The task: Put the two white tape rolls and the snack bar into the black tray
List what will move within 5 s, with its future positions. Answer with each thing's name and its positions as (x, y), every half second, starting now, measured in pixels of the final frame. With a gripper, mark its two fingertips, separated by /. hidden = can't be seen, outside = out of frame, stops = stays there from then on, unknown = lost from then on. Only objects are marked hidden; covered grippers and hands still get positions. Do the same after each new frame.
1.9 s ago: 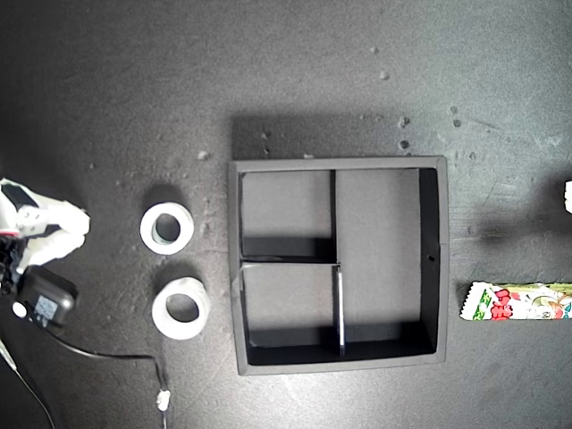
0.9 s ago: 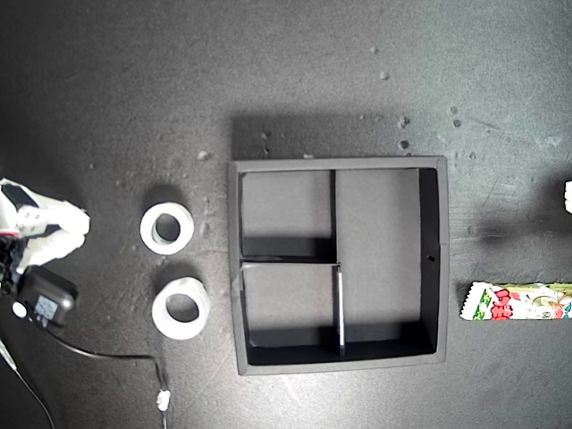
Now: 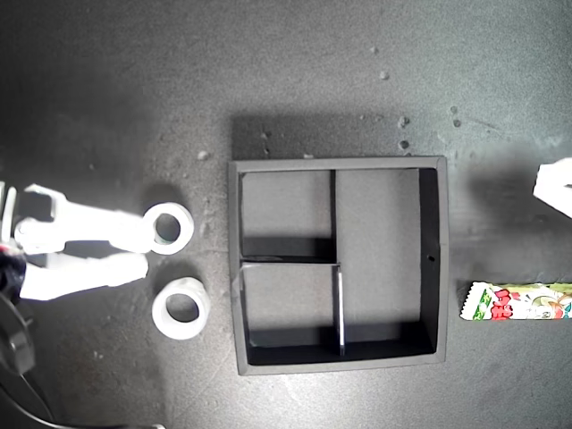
small white tape roll: (166, 228) (166, 228) (166, 228) (166, 224) (165, 214) (178, 238) (221, 279) (284, 314) (301, 303) (302, 296) (303, 289)
robot's left gripper: (149, 248)/(151, 239) (110, 240)/(123, 209) (116, 270)/(138, 248) (127, 267)/(151, 247) (131, 246)/(155, 223) (156, 236)/(158, 233) (224, 297)/(226, 294) (265, 327)/(267, 325) (279, 315)/(281, 313) (273, 303)/(278, 298) (275, 358)/(294, 341)
robot's right gripper: (526, 186)/(526, 185) (527, 208)/(527, 208) (532, 217)/(532, 216) (531, 219)/(531, 218) (532, 222)/(532, 221) (544, 236)/(544, 235) outside (564, 305)/(557, 261) (550, 343)/(541, 305) (548, 343)/(536, 306) (549, 338)/(538, 305)

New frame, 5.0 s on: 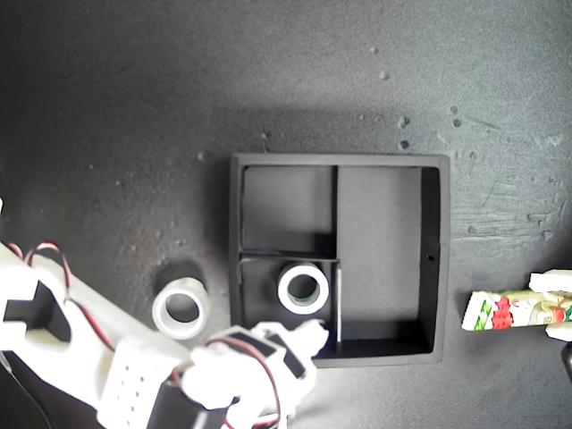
large white tape roll: (181, 308) (181, 308) (181, 308) (181, 308) (183, 309) (192, 311) (189, 308) (176, 307) (167, 310) (165, 289) (194, 279)
colorful wrapped snack bar: (549, 307) (557, 302) (563, 258) (518, 259) (482, 246) (468, 194) (420, 198) (416, 210) (432, 255) (444, 218) (424, 246)
robot's left gripper: (275, 358)/(294, 341) (223, 394)/(240, 378) (92, 302)/(101, 278) (136, 330)/(149, 309) (149, 337)/(164, 314) (169, 342)/(184, 320) (167, 346)/(181, 324) (170, 322)/(171, 320) (164, 328)/(165, 326) (157, 309)/(158, 307) (187, 302)/(188, 299)
robot's right gripper: (549, 338)/(538, 305) (546, 323)/(545, 320) (554, 272)/(555, 268) (484, 261)/(485, 257) (470, 269)/(471, 265) (452, 220)/(454, 216) (393, 217)/(394, 214) (385, 232)/(386, 229) (417, 276)/(418, 273) (422, 235)/(423, 232) (402, 240)/(404, 237)

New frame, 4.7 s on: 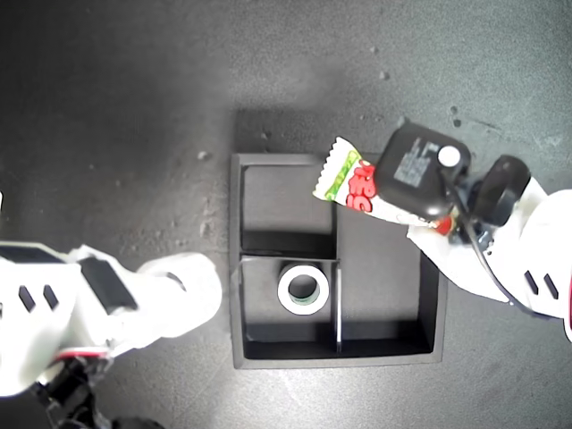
large white tape roll: (178, 294) (205, 269) (257, 220) (278, 204) (289, 197) stops
colorful wrapped snack bar: (433, 213) (418, 268) (457, 269) (438, 269) (425, 269) (416, 267) (405, 259) (394, 252) (390, 248) stops
robot's left gripper: (168, 311)/(170, 309) (191, 284)/(193, 282) (228, 244)/(230, 242) (255, 226)/(257, 224) (260, 228)/(271, 215) (249, 235)/(271, 207) (94, 257)/(108, 229) (110, 255)/(116, 240) (88, 234)/(88, 233) (96, 239)/(96, 238) (67, 231)/(67, 231)
robot's right gripper: (406, 231)/(408, 228) (404, 272)/(404, 268) (439, 285)/(437, 283) (434, 260)/(432, 258) (412, 284)/(409, 282) (395, 280)/(393, 279) (411, 283)/(367, 264) (491, 245)/(472, 221) (566, 180)/(566, 180) outside (557, 206)/(557, 206)

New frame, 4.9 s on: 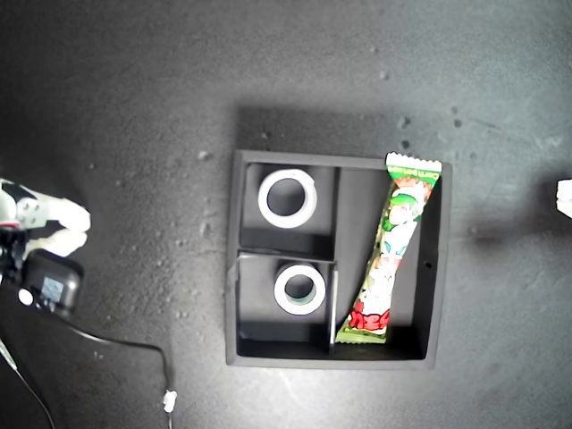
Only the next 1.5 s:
robot's right gripper: (554, 201)/(554, 201) (563, 216)/(563, 216) stops

